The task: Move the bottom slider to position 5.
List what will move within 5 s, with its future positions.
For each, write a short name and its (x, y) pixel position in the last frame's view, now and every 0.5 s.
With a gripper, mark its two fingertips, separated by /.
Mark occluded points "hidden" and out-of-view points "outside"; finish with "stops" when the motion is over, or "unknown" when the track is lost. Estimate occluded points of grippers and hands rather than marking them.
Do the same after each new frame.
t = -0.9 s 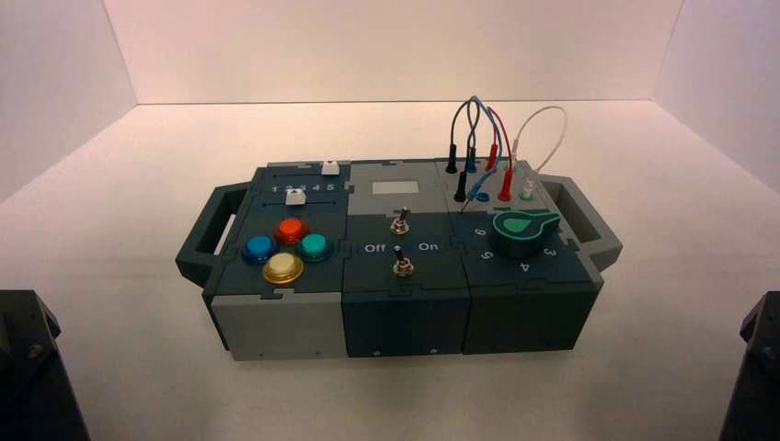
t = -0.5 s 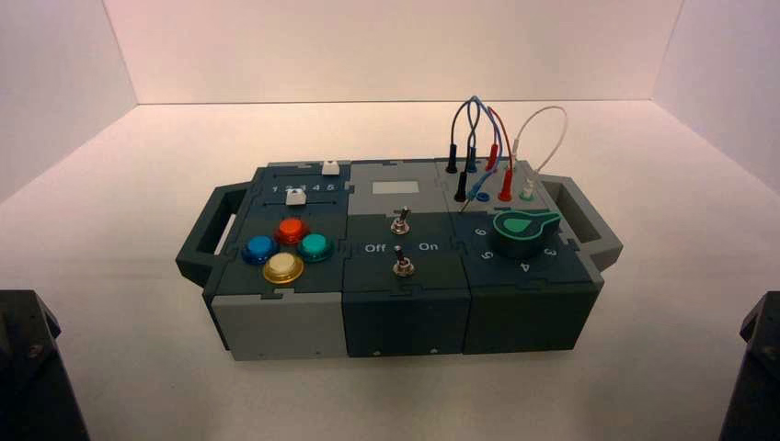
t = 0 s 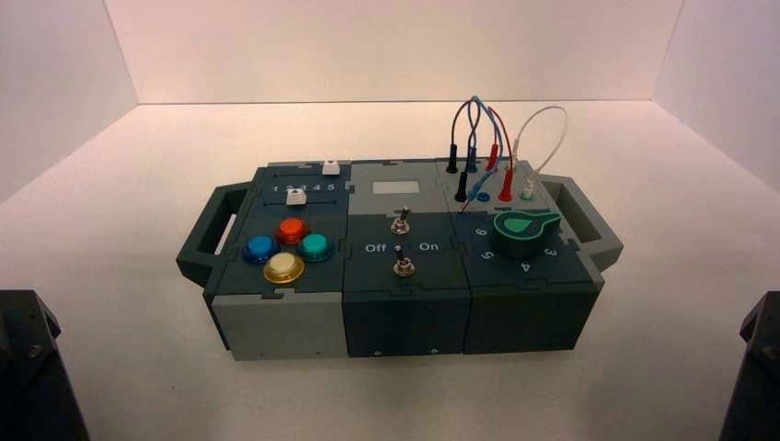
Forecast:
white slider knob: (296, 196) (296, 196) (296, 196) (296, 196) (296, 196) (296, 196) (296, 196) (297, 196) (305, 196) (318, 195) (328, 195)
robot's left gripper: outside outside outside (183, 56)/(184, 56) (220, 103)/(220, 103) (247, 151)/(247, 151) (261, 176)/(261, 176) (281, 194)/(281, 194) (295, 193)/(295, 193) (323, 195)/(323, 195) (273, 186)/(273, 186)
robot's right gripper: outside outside outside (546, 6)/(546, 6) (485, 61)/(485, 61) (470, 78)/(470, 78) (470, 71)/(470, 71) (469, 71)/(470, 71) (469, 71)/(470, 71) (469, 71)/(470, 71) (473, 64)/(473, 64)

